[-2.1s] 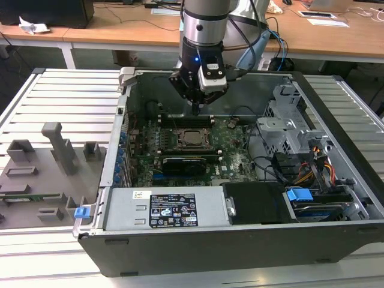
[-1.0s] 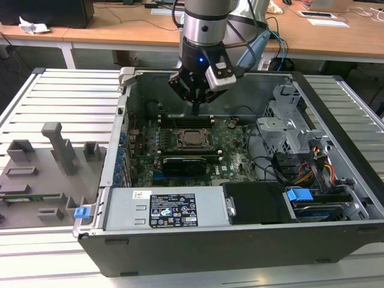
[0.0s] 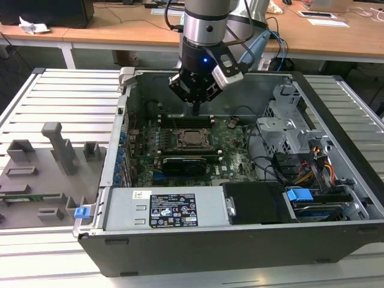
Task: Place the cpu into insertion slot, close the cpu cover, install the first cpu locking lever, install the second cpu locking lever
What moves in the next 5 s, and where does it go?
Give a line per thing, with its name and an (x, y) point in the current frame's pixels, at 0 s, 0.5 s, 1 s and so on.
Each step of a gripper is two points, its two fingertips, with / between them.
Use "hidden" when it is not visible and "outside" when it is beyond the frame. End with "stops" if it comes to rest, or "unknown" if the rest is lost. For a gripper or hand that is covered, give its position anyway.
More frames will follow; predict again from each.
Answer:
gripper: (195, 116)/(195, 116) (193, 116)/(192, 116) (186, 117)/(186, 117) (183, 118)/(183, 118) (180, 119)/(179, 119) (173, 119)/(173, 119) (170, 119)/(170, 119) (168, 119)/(168, 119) (167, 119)/(167, 119) stops

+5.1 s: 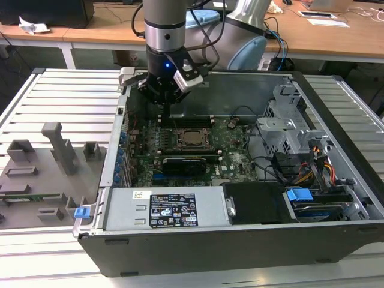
metal cpu locking lever: (174, 122) (176, 122) (185, 123) (190, 124) stops
gripper: (167, 117)/(166, 117) (171, 117)/(171, 117) (177, 117)/(177, 117) (181, 118)/(180, 118) (184, 118)/(183, 118) (186, 118)/(186, 118) (188, 118)/(187, 118) (189, 120)/(188, 120) (189, 121)/(189, 121) stops

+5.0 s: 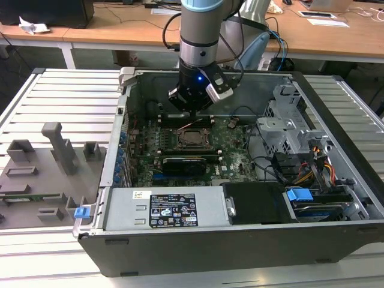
gripper: (191, 122)/(191, 122) (193, 123)/(193, 123) (194, 123)/(194, 123) (195, 123)/(195, 123) (196, 124)/(196, 124) (197, 124)/(197, 124) (197, 125)/(197, 125) stops

